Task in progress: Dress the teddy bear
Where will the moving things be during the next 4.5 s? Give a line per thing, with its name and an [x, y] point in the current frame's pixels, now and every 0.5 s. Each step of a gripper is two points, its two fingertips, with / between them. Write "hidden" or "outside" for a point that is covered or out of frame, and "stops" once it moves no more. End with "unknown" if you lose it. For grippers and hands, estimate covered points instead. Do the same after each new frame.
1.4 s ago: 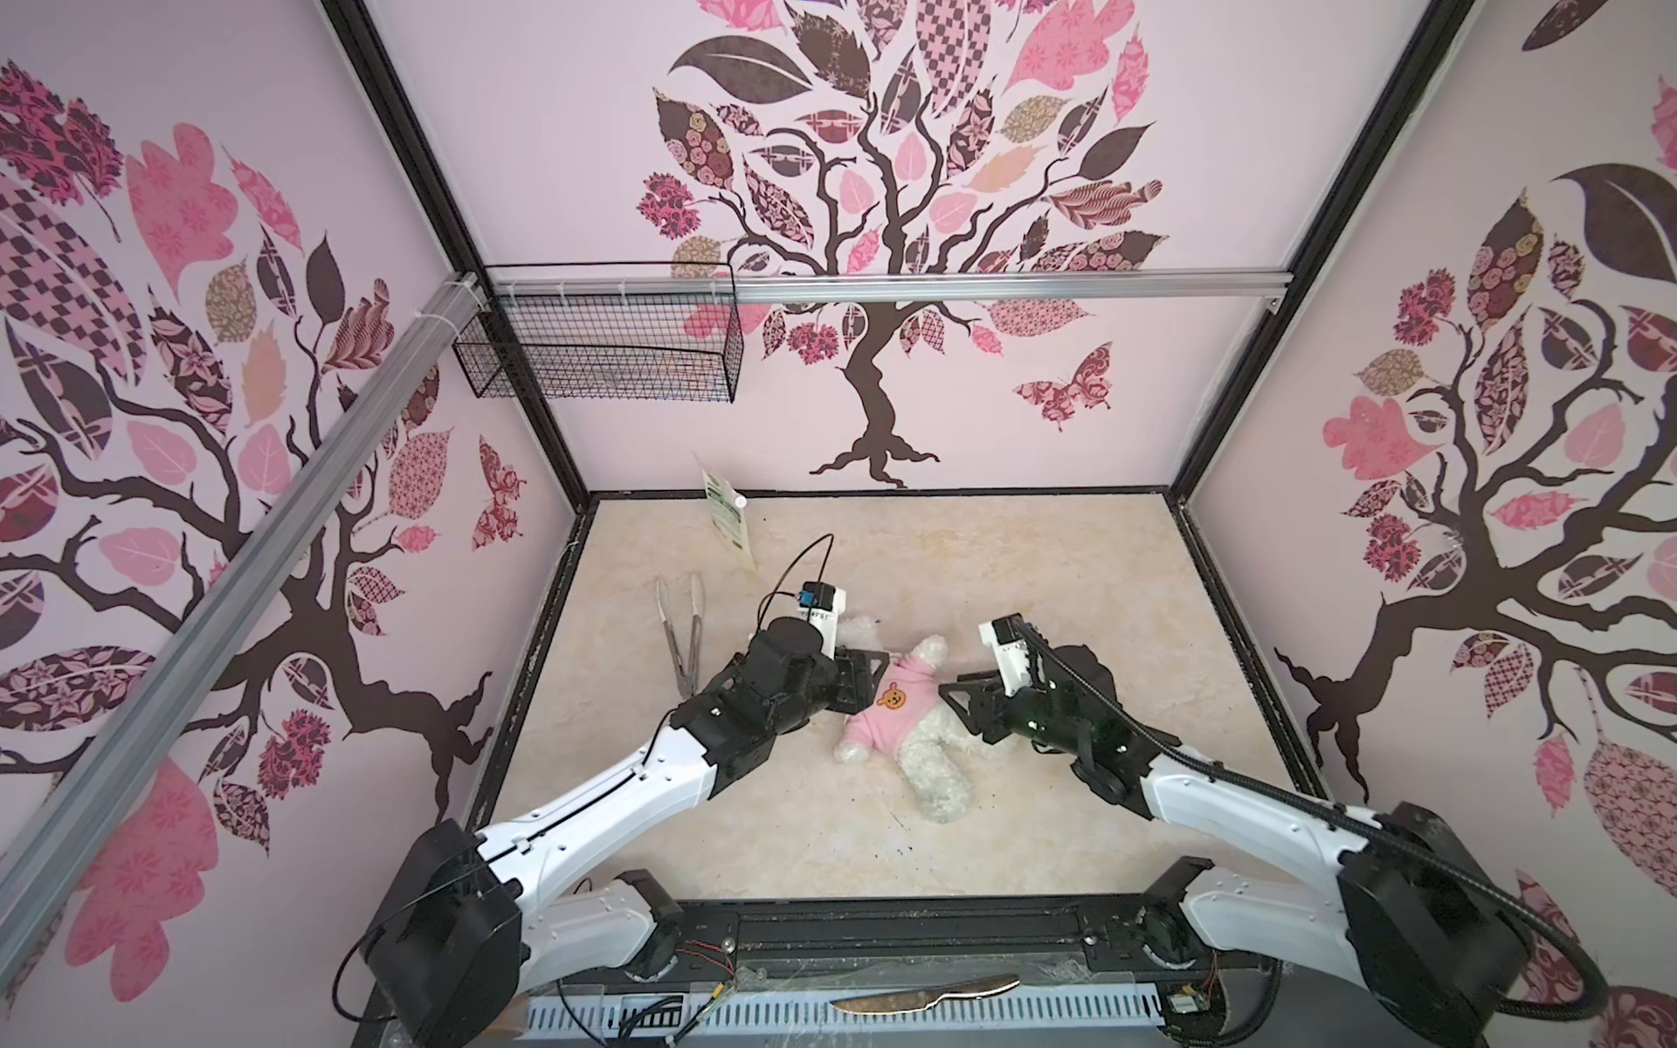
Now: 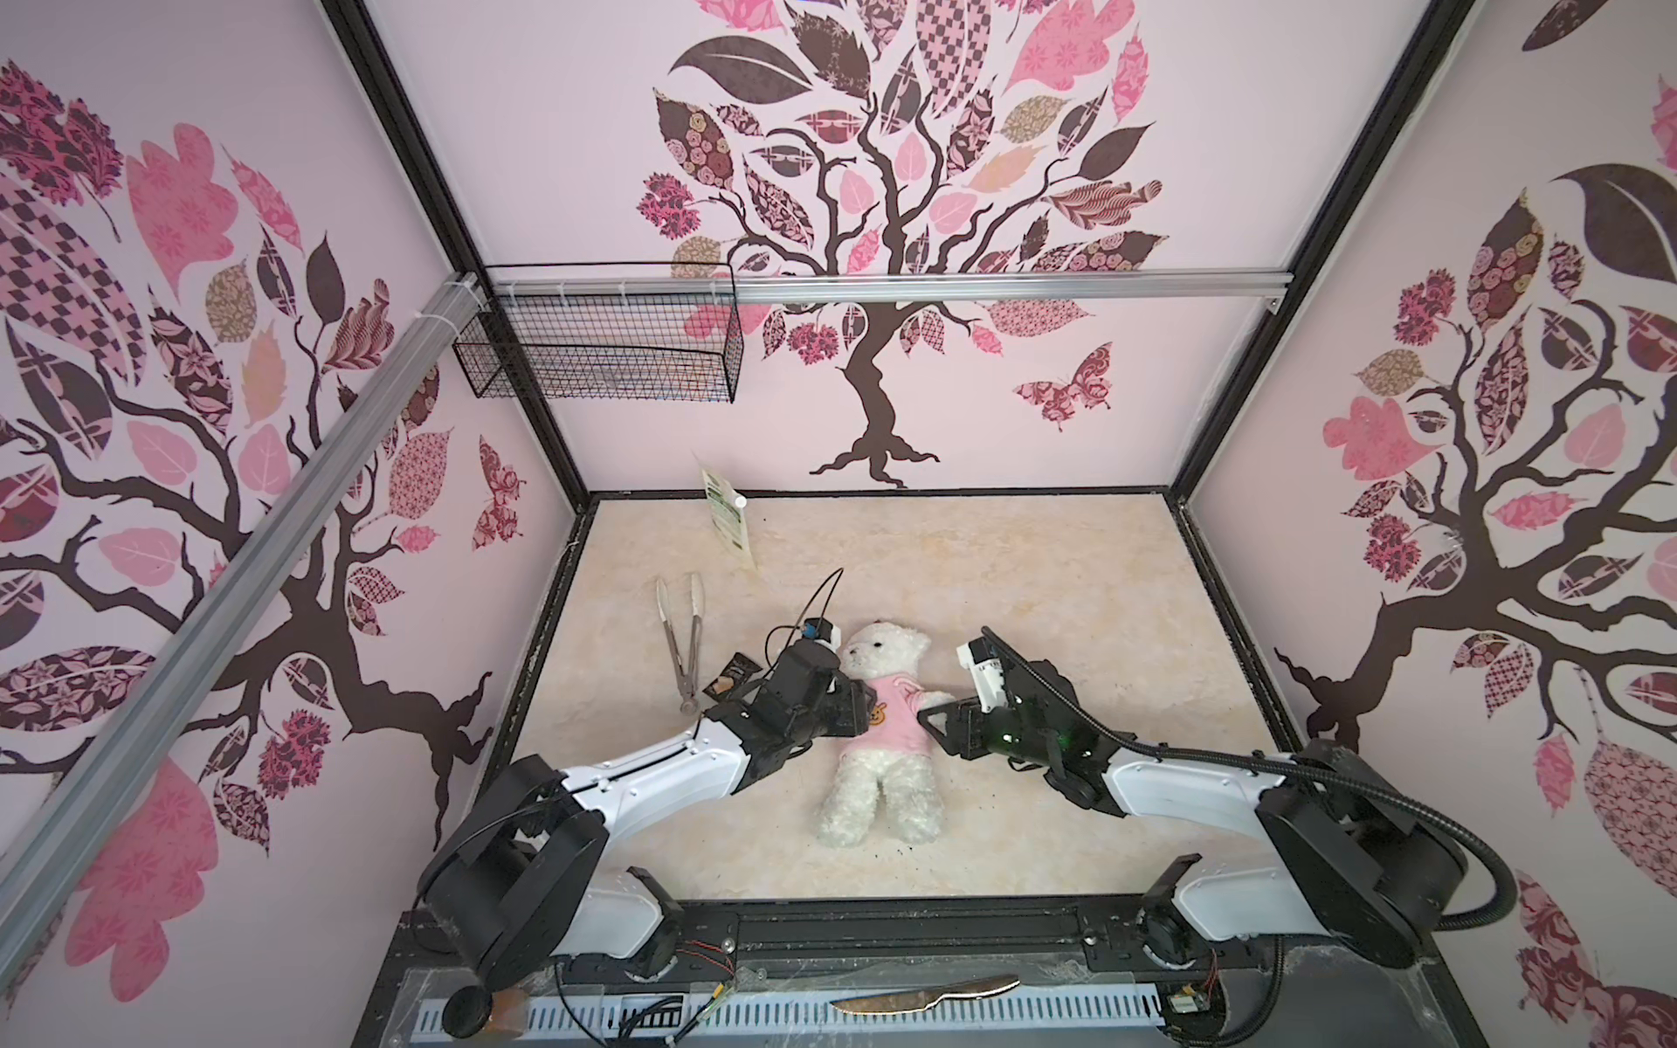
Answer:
white teddy bear in pink shirt: [886, 731] [884, 717] [882, 703] stops
robot's left gripper: [842, 696]/[874, 695] [834, 629]/[868, 628] [711, 600]/[766, 594] [649, 633]/[717, 625] [658, 639]/[724, 636] [685, 631]/[749, 629] [613, 648]/[675, 633] [645, 639]/[706, 633] stops
robot's right gripper: [919, 715]/[939, 710] [926, 667]/[948, 667] [990, 618]/[1039, 611] [1046, 623]/[1114, 625] [1026, 631]/[1090, 628] [1000, 653]/[1052, 652] [1048, 642]/[1115, 642] [1079, 631]/[1143, 638] stops

